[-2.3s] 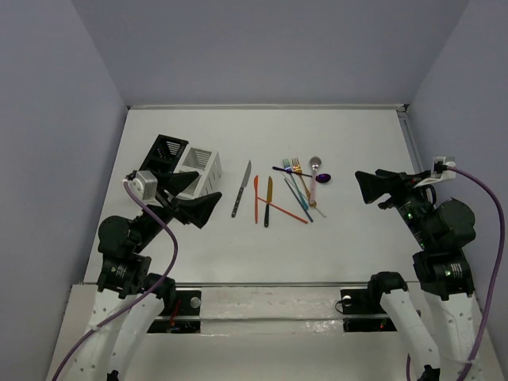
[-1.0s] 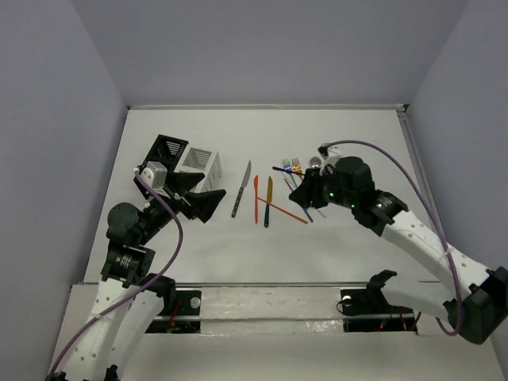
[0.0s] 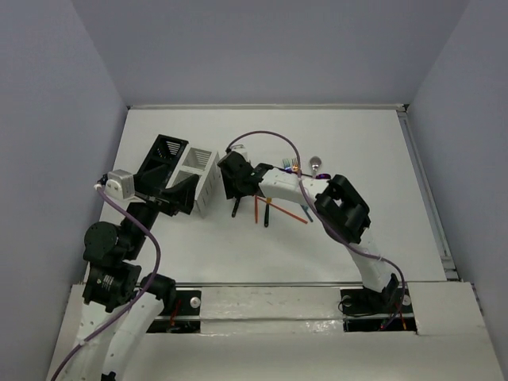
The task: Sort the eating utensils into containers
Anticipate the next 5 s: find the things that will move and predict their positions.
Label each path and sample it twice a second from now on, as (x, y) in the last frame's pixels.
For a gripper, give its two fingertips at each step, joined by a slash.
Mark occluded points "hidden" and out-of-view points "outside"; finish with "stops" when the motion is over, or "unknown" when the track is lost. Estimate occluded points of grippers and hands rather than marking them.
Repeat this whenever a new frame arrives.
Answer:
steel knife with dark handle: (242, 188) (240, 188) (239, 188) (241, 189) (241, 164) (203, 129) (176, 123) (172, 129) (184, 137) (190, 151) (190, 151)
robot's left gripper: (168, 164)/(197, 173) (171, 165)/(200, 176) (172, 166)/(201, 176) (173, 166)/(202, 177) (172, 165)/(201, 176) (145, 167)/(176, 172) (134, 169)/(165, 171) (136, 169)/(167, 171) (138, 169)/(169, 172) (139, 169)/(170, 172) (143, 170)/(174, 174)
robot's right gripper: (231, 193)/(242, 190) (239, 193)/(245, 192) (237, 189)/(243, 188) (242, 188)/(242, 188) (246, 169)/(246, 169) (212, 135)/(212, 135) (165, 126)/(165, 126) (173, 138)/(173, 138) (184, 142)/(186, 141) (194, 144)/(203, 139) (252, 184)/(258, 182)

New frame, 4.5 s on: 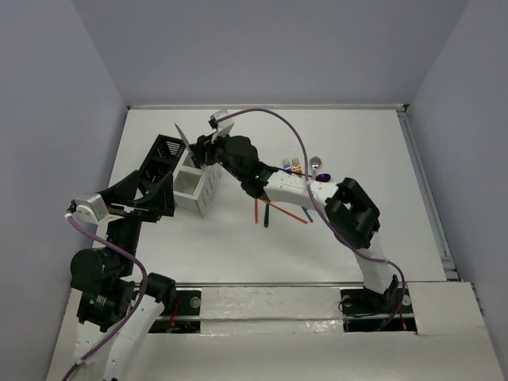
orange plastic knife: (256, 198) (256, 198) (256, 198) (256, 198) (256, 198) (248, 186) (230, 160) (196, 115) (191, 135) (187, 158) (187, 158)
robot's right gripper: (191, 144)/(201, 139) (248, 182)/(255, 180) (259, 191)/(264, 189) (256, 193)/(259, 192) (253, 195)/(256, 194) (254, 192)/(254, 192) (229, 151)/(229, 151) (195, 111)/(195, 111) (188, 132)/(188, 132) (189, 144)/(198, 140) (258, 186)/(264, 184)

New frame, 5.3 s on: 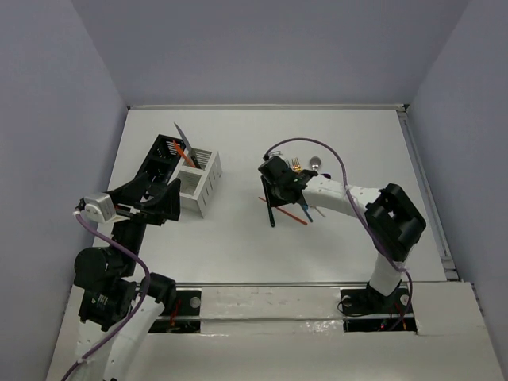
gold knife with dark green handle: (269, 201) (269, 201) (268, 200) (253, 174) (224, 139) (209, 144) (194, 150) stops
robot's left gripper: (148, 172)/(178, 177) (148, 171)/(179, 177) (149, 172)/(179, 177) (149, 172)/(179, 177) (149, 172)/(179, 177) (149, 172)/(179, 177) (149, 172)/(179, 177) (150, 171)/(180, 176) (151, 171)/(182, 176) (157, 170)/(187, 177) (159, 170)/(189, 177)
robot's right gripper: (270, 201)/(277, 199) (269, 205)/(275, 204) (270, 208)/(272, 207) (263, 191)/(263, 191) (207, 121)/(207, 121) (189, 133)/(189, 133) (192, 155)/(197, 151) (195, 142)/(203, 137) (289, 169)/(295, 169) (313, 169)/(321, 169) (311, 169)/(318, 170)

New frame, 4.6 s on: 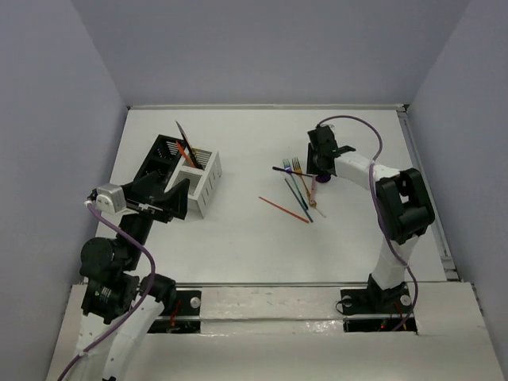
silver spoon with pink handle: (314, 177) (314, 177) (314, 175) (277, 160) (225, 144) (181, 149) (172, 154) (179, 164) (183, 172) stops
robot's right gripper: (312, 169)/(320, 170) (311, 170)/(319, 171) (314, 169)/(314, 169) (307, 145)/(307, 145) (220, 138)/(221, 138) (167, 147)/(168, 147) (167, 150)/(168, 150) (174, 168)/(178, 165) (184, 159)/(190, 153) (268, 179)/(274, 177) (301, 181)/(310, 181)

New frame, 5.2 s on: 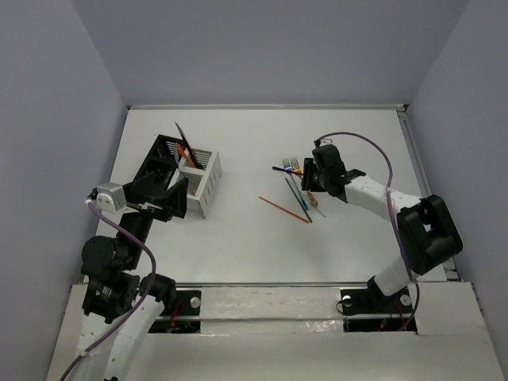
robot's right gripper: (303, 184)/(312, 184) (301, 179)/(309, 179) (301, 180)/(310, 181) (299, 179)/(312, 180) (298, 179)/(314, 182) (298, 168)/(313, 172) (305, 161)/(314, 163) (307, 162)/(319, 164) (306, 165)/(318, 168) (303, 166)/(315, 170) (308, 162)/(316, 164)

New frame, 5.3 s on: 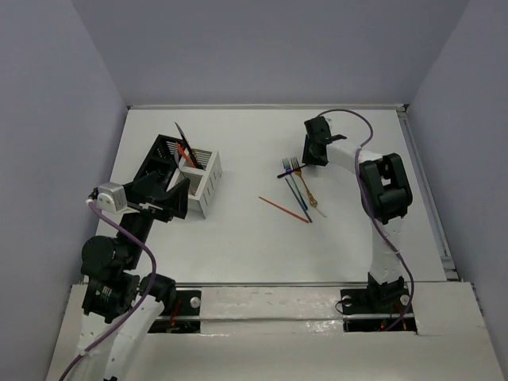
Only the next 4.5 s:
purple metallic spoon: (306, 165) (307, 164) (309, 162) (308, 158) (268, 140) (216, 134) (185, 145) (185, 168) stops
gold fork: (303, 181) (309, 182) (316, 183) stops
iridescent teal fork: (295, 183) (299, 190) (304, 198) stops
robot's right gripper: (309, 161)/(316, 162) (312, 162)/(315, 162) (310, 160)/(310, 160) (310, 160)/(310, 160) (272, 126)/(272, 126) (200, 126)/(200, 126) (181, 135)/(181, 135) (180, 158)/(184, 155) (218, 162)/(221, 160) (296, 184)/(301, 183)

